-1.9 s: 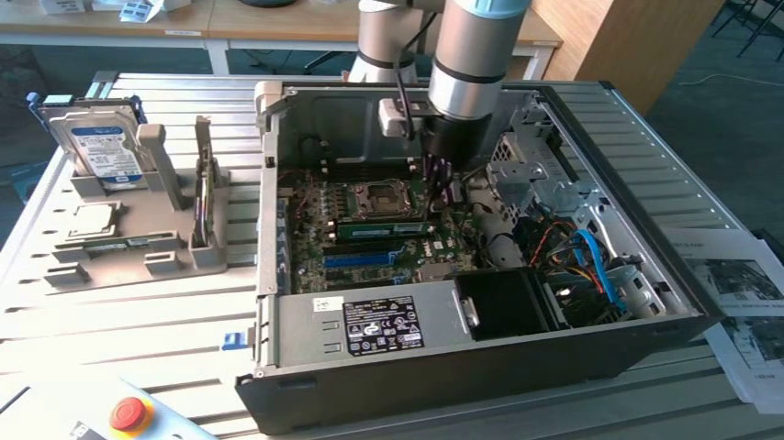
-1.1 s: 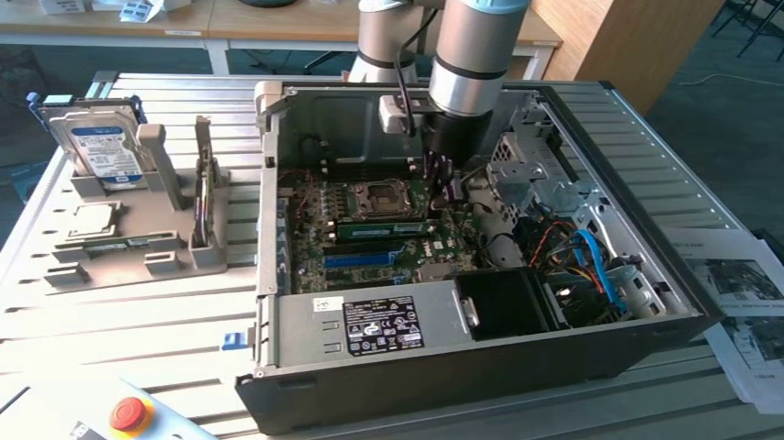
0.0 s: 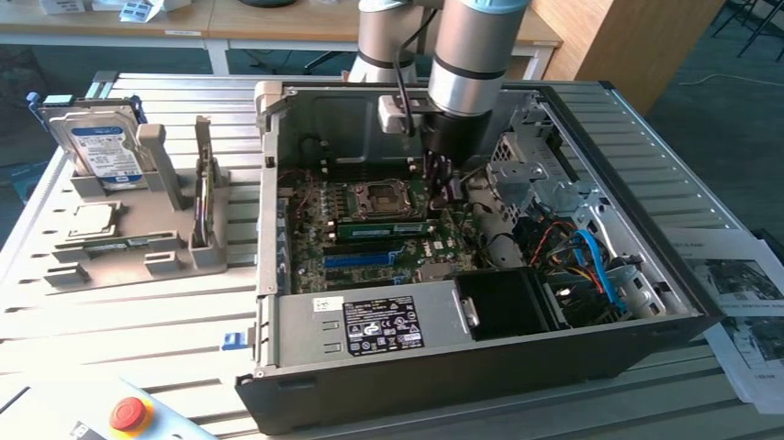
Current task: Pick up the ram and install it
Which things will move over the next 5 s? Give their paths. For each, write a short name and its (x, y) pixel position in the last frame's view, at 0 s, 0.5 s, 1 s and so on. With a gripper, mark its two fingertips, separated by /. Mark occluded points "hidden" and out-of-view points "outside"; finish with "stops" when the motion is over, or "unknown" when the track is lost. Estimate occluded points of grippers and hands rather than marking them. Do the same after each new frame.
gripper: (432, 216)/(432, 216) (428, 216)/(428, 216) (425, 216)/(425, 216) (421, 217)/(421, 217) (416, 217)/(416, 217) (411, 217)/(411, 217) (407, 218)/(407, 218) (402, 218)/(402, 218) (398, 218)/(398, 218) (394, 218)/(394, 218) (390, 219)/(390, 219)

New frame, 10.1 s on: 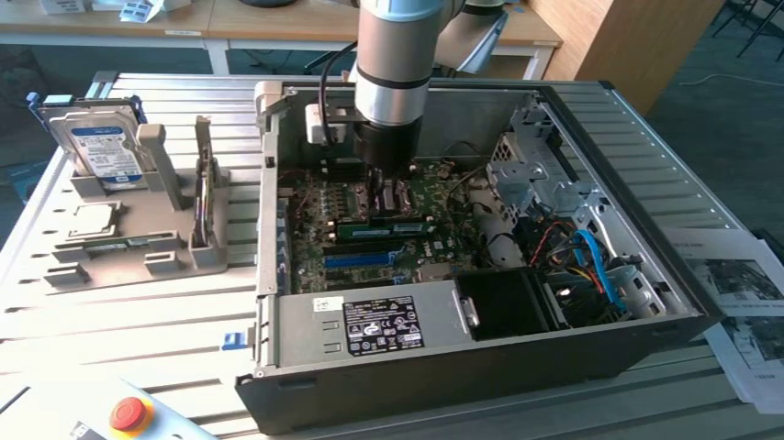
gripper: (374, 225)/(374, 225) (374, 226)/(374, 226) (374, 227)/(374, 227) (374, 227)/(374, 227) (374, 225)/(374, 225) (375, 221)/(375, 222) (375, 217)/(375, 217) (376, 209)/(376, 210) (377, 202)/(377, 203) (378, 194)/(378, 195) (380, 186)/(380, 186)

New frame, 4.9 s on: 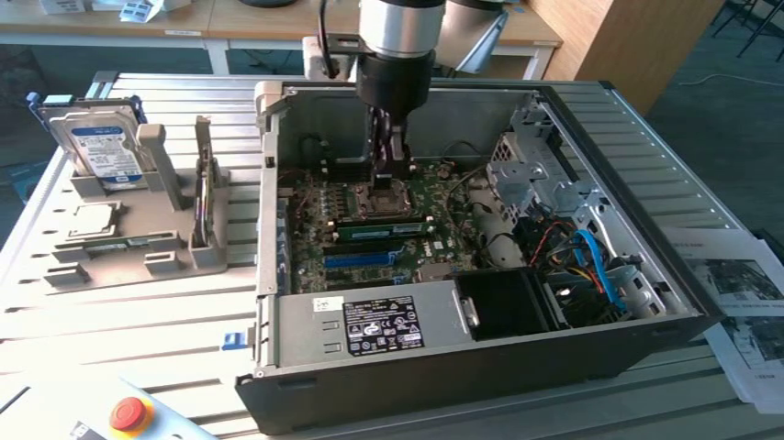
gripper: (379, 188)/(379, 188) (380, 180)/(380, 180) (382, 172)/(382, 172) (382, 165)/(382, 165) (383, 157)/(384, 157) stops

